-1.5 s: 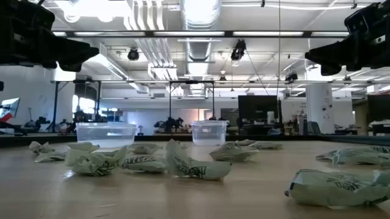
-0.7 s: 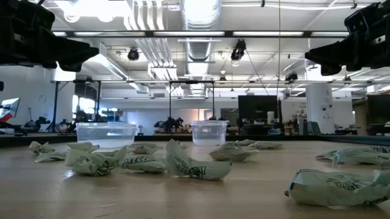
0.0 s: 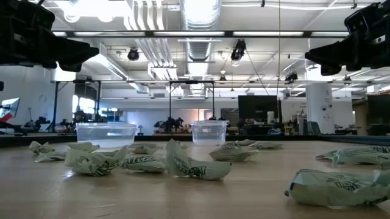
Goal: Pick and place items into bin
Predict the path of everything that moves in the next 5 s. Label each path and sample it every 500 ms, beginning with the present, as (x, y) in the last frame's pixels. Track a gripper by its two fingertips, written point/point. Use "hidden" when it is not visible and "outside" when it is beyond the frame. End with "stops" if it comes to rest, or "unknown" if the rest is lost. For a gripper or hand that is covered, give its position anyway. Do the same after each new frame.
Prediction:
robot's left gripper: (95, 60)/(88, 58) (95, 60)/(88, 58) (95, 60)/(88, 58) (95, 60)/(88, 58) (97, 47)/(90, 43) (88, 10)/(76, 3) (86, 18)/(70, 11) (119, 12)/(105, 2) (99, 92)/(90, 96) (80, 117)/(70, 123) (56, 131)/(44, 138)
robot's right gripper: (309, 53)/(306, 55) (309, 53)/(306, 55) (308, 43)/(305, 46) (309, 31)/(305, 35) (308, 29)/(305, 33) (314, 17)/(310, 21) (317, 7)/(313, 11) (316, 15)/(311, 19) (330, 7)/(323, 11) (331, 9)/(324, 12) (329, 4)/(322, 8)

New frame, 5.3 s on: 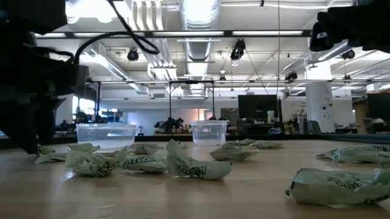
crumpled pale green wrapped mint: (42, 149) (47, 150) (54, 139) (82, 122) (107, 112) (110, 144) stops
robot's left gripper: (47, 146)/(33, 154) (40, 153)/(34, 157) (47, 141)/(47, 141) (103, 100)/(103, 100) (106, 110)/(106, 110) (112, 107)/(111, 112) (118, 96)/(116, 102) stops
robot's right gripper: (326, 13)/(318, 16) (325, 14)/(318, 18) (324, 15)/(317, 18) (324, 15)/(317, 18) (324, 15)/(317, 18) (324, 22)/(317, 25) (300, 84)/(296, 85) (262, 106)/(261, 105) (250, 132)/(249, 131) (247, 138)/(245, 135) (248, 142)/(248, 139)

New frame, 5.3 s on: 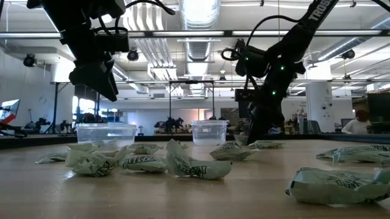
pale green wrapped mint: (244, 140) (236, 130) (227, 120) (218, 109) (213, 136) (212, 141) stops
pale green wrapped mint: (83, 148) (83, 148) (83, 148) (83, 148) (83, 148) (83, 148) (83, 148) (83, 148) (87, 148) (91, 147) (101, 138)
robot's left gripper: (117, 93)/(116, 99) (117, 93)/(115, 99) (117, 93)/(115, 99) (117, 93)/(116, 99) (116, 94)/(115, 100) (111, 110)/(106, 112) (91, 115)/(80, 117) (91, 136)/(79, 142) (90, 144)/(78, 150) (82, 149)/(80, 151) (90, 139)/(90, 139)
robot's right gripper: (250, 144)/(249, 142) (251, 133)/(251, 133) (232, 114)/(232, 114) (214, 112)/(214, 112) (212, 116)/(212, 116) (225, 100)/(224, 100) (228, 84)/(225, 84) (231, 87)/(230, 87) stops

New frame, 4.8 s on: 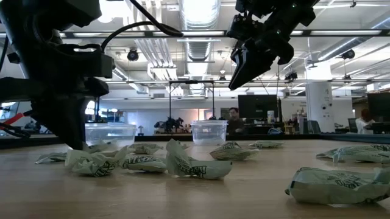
pale green wrapped mint: (95, 148) (113, 120) (107, 106) (99, 116) (97, 126) (97, 133) (96, 139) stops
pale green wrapped mint: (230, 147) (230, 147) (230, 147) (230, 147) (230, 147) (230, 147) (230, 146) (229, 138) (227, 130) (225, 122) (215, 112)
robot's left gripper: (82, 148)/(82, 148) (110, 122)/(110, 122) (99, 104)/(99, 104) (97, 108)/(97, 108) (98, 104)/(96, 111) stops
robot's right gripper: (232, 88)/(231, 88) (232, 88)/(231, 88) (232, 88)/(231, 88) (233, 88)/(231, 89) (236, 89)/(234, 89) (244, 99)/(241, 99) (238, 129)/(233, 129) (240, 145)/(230, 145) (238, 149)/(234, 148) (224, 119)/(224, 119) (209, 104)/(209, 104)

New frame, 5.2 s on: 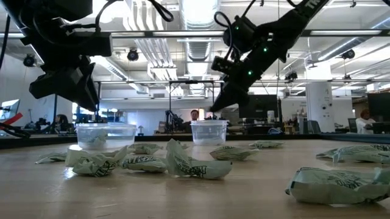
pale green wrapped mint: (211, 109) (208, 136) stops
pale green wrapped mint: (54, 158) (54, 158) (54, 158) (54, 158) (54, 158) (54, 158) (58, 153) (68, 141) (82, 125) (96, 110) (107, 105)
robot's left gripper: (97, 104)/(95, 110) (97, 104)/(95, 110) (93, 109)/(90, 115) (89, 119)/(76, 120) (80, 149)/(66, 153) (77, 154)/(63, 158) (68, 157)/(67, 157) (92, 136)/(91, 136) (110, 97)/(110, 97) (106, 101)/(105, 101) (118, 102)/(118, 102)
robot's right gripper: (211, 111)/(211, 111) (211, 113)/(211, 111) (211, 103)/(211, 100) (216, 84)/(215, 83) (218, 86)/(217, 85) stops

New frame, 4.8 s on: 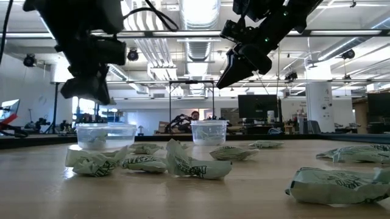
pale green wrapped mint: (105, 101) (110, 111) (111, 132) (112, 141) stops
pale green wrapped mint: (263, 145) (263, 145) (263, 145) (263, 145) (263, 145) (263, 145) (262, 144) (256, 137) (234, 107) (218, 91) (213, 95)
robot's left gripper: (110, 101)/(110, 101) (114, 110)/(114, 110) (117, 113)/(116, 115) stops
robot's right gripper: (219, 88)/(218, 87) (220, 89)/(219, 88) (220, 90)/(219, 89) (248, 105)/(246, 106) (259, 130)/(256, 130) (258, 143)/(255, 142) (257, 148)/(256, 147) (256, 145)/(256, 145) (232, 111)/(232, 111) (207, 88)/(207, 88) (206, 92)/(206, 92)

